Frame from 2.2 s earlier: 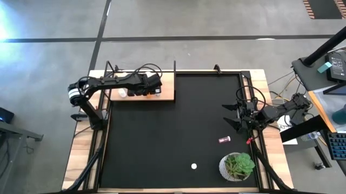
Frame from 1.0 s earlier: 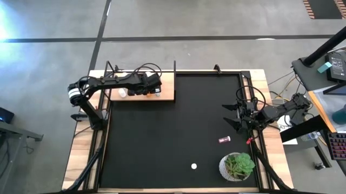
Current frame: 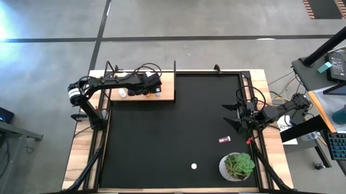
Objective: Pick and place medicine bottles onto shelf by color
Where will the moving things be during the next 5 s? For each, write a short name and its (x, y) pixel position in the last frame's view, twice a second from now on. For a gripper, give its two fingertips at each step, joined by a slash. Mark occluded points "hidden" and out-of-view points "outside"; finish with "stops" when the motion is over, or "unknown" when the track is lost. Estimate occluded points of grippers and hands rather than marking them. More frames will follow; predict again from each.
left gripper: (158, 80)/(158, 88) (157, 79)/(158, 88) (153, 77)/(154, 86) (158, 77)/(159, 83) (170, 78)/(170, 82) (188, 93)/(188, 100) (187, 97)/(189, 108) (187, 97)/(189, 109) (187, 98)/(189, 110) (187, 100)/(189, 112) (186, 103)/(188, 115)
right gripper: (222, 106)/(223, 117) (222, 106)/(223, 117) (222, 106)/(223, 117) (222, 105)/(224, 117) (223, 105)/(225, 115) (225, 101)/(227, 103) (225, 102)/(226, 104) (228, 96)/(228, 99) (234, 94)/(231, 101) (238, 106)/(234, 116) (235, 119)/(235, 130)

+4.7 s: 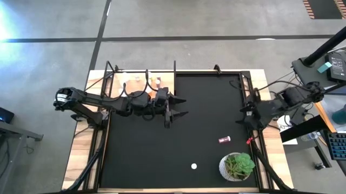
left gripper: (187, 100)/(189, 112) (185, 106)/(187, 117) (182, 97)/(186, 107) stops
right gripper: (240, 110)/(236, 122) (232, 125)/(234, 135) (227, 132)/(229, 141) (223, 134)/(226, 144) (223, 135)/(225, 145) (223, 136)/(225, 145) (222, 137)/(225, 145) (222, 138)/(224, 144) (222, 138)/(224, 144) (222, 138)/(224, 144) (221, 135)/(222, 141)

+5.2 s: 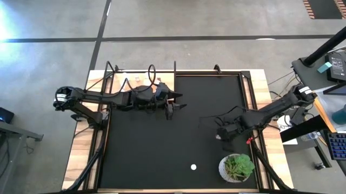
pink bottle with white cap: (220, 136) (206, 106) (195, 78) (185, 61) (173, 60) (175, 51) (172, 52) (170, 53) (170, 54) (172, 54) (174, 55)
left gripper: (183, 95)/(187, 105) (183, 86)/(186, 100) (178, 75)/(183, 92) (171, 66)/(179, 83) (167, 57)/(175, 73) (159, 51)/(172, 63) (161, 52)/(174, 64) (164, 53)/(176, 66) (165, 53)/(171, 63) (167, 54)/(173, 63) (169, 55)/(175, 62)
right gripper: (220, 134)/(221, 140) (204, 104)/(205, 109) (193, 77)/(191, 80) (183, 60)/(180, 63) (171, 58)/(168, 61) (173, 49)/(170, 52) (171, 50)/(168, 54) (168, 52)/(165, 55) (168, 52)/(165, 56) (178, 52)/(174, 58) (187, 52)/(183, 60)

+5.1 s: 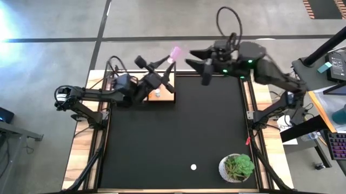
pink bottle with white cap: (174, 55) (170, 75) (155, 83) hidden hidden hidden hidden hidden hidden hidden (136, 85)
left gripper: (170, 56)/(175, 62) (167, 75)/(170, 79) (154, 80)/(154, 87) (135, 74)/(134, 79) (137, 77)/(135, 81) (138, 79)/(135, 83) (138, 80)/(134, 83) (137, 81)/(134, 84) stops
right gripper: (189, 52)/(185, 60) (214, 59)/(208, 67) (212, 62)/(206, 71) (207, 64)/(202, 74) (209, 66)/(204, 75) (209, 67)/(204, 77) (205, 70)/(201, 79) (210, 67)/(205, 77) (219, 62)/(214, 72) (220, 63)/(216, 74) (222, 65)/(217, 76)

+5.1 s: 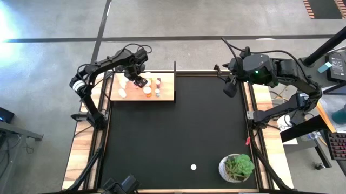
left gripper: (139, 79)/(131, 83) (146, 80)/(142, 85) (152, 82)/(153, 88) (161, 93)/(163, 100) (173, 119)/(174, 127) (185, 145)/(184, 154) (193, 160)/(191, 170) (196, 158)/(193, 168) (198, 156)/(195, 167) stops
right gripper: (222, 65)/(217, 76) (210, 76)/(206, 86) (198, 87)/(194, 95) (198, 100)/(194, 107) (213, 115)/(211, 124) (229, 131)/(228, 141) (237, 139)/(238, 148) (235, 135)/(238, 141) (234, 130)/(238, 135) (233, 132)/(237, 135) (232, 133)/(235, 136)

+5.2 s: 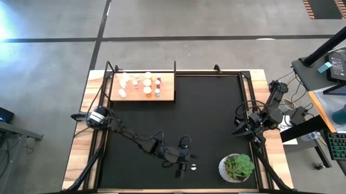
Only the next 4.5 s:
small bottle with white cap: (194, 167) (194, 167) (194, 167) (194, 167) (194, 167) (191, 161) (174, 140) (157, 119) (149, 104) (143, 92)
left gripper: (198, 158)/(196, 167) (197, 160)/(195, 169) (195, 163)/(194, 172) (195, 163)/(194, 171) (196, 163)/(194, 170) (193, 158)/(191, 164) (175, 137)/(174, 143) (158, 116)/(157, 122) (149, 102)/(151, 107) (140, 90)/(146, 93)

